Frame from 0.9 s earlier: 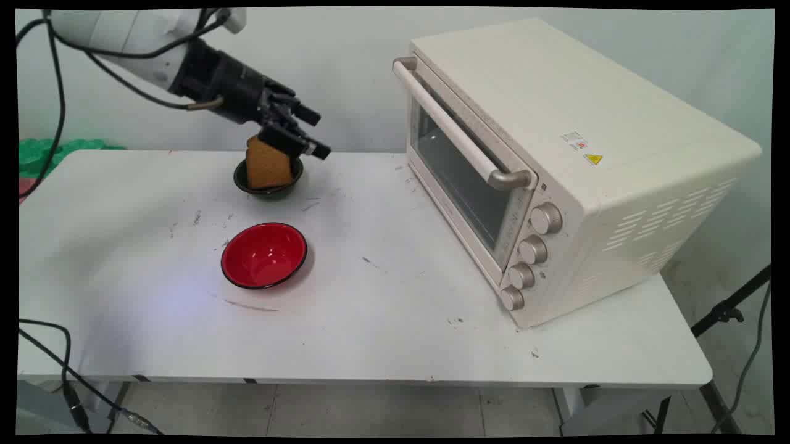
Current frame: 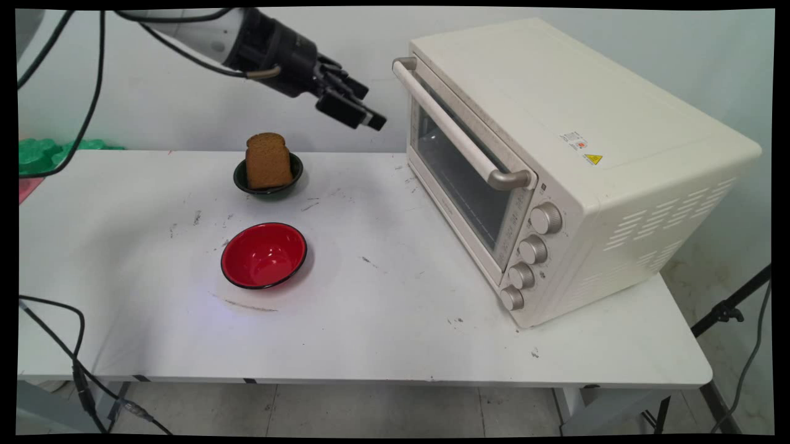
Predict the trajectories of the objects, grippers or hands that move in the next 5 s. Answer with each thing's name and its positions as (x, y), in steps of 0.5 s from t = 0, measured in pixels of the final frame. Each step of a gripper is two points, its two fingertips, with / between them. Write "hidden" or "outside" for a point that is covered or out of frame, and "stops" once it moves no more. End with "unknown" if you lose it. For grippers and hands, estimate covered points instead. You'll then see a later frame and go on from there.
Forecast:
glass oven door with handle: (462, 165) (462, 165) (462, 165) (462, 165) (462, 165) (460, 166) (459, 166) (456, 167) (448, 170) (439, 174) (430, 180)
black two-finger gripper: (383, 123)/(365, 92) (412, 102)/(402, 86) (425, 90)/(417, 81) (436, 88)/(428, 88) (443, 91)/(435, 95) (442, 95)/(435, 100) (440, 99)/(433, 104) (435, 104)/(429, 109) (419, 112)/(413, 117) (404, 122)/(398, 129) (393, 136)/(387, 142)

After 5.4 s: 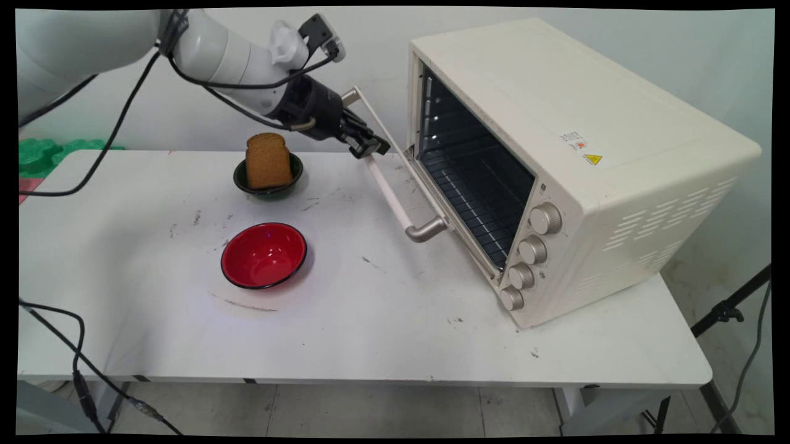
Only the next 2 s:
glass oven door with handle: (423, 184) (417, 190) (410, 197) (404, 204) (401, 207)
black two-finger gripper: (388, 147)/(380, 152) (380, 158)/(372, 164) (368, 172)/(361, 177) (356, 183)/(349, 188) (349, 189)/(342, 194)

